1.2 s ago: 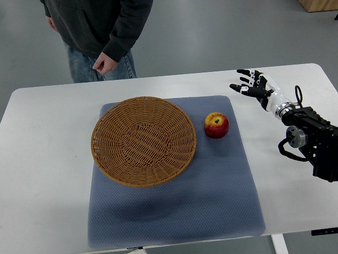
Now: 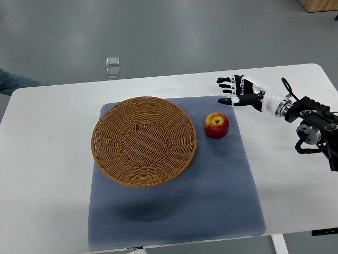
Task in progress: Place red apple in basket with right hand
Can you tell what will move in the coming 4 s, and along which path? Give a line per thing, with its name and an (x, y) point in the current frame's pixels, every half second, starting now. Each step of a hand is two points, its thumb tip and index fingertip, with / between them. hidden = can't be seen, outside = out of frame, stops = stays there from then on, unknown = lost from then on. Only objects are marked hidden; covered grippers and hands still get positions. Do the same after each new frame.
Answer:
red apple: (217, 125) (218, 125) (219, 125) (220, 123) (209, 112) (163, 101) (144, 137) (144, 140) (144, 140)
white and black robot hand: (219, 101)/(217, 81) (218, 113)/(213, 94) (218, 126)/(208, 107) (217, 134)/(205, 116) (204, 122)/(194, 105) (158, 112)/(146, 95) (144, 151)/(127, 136) (145, 120)/(132, 98) (184, 86)/(185, 66)

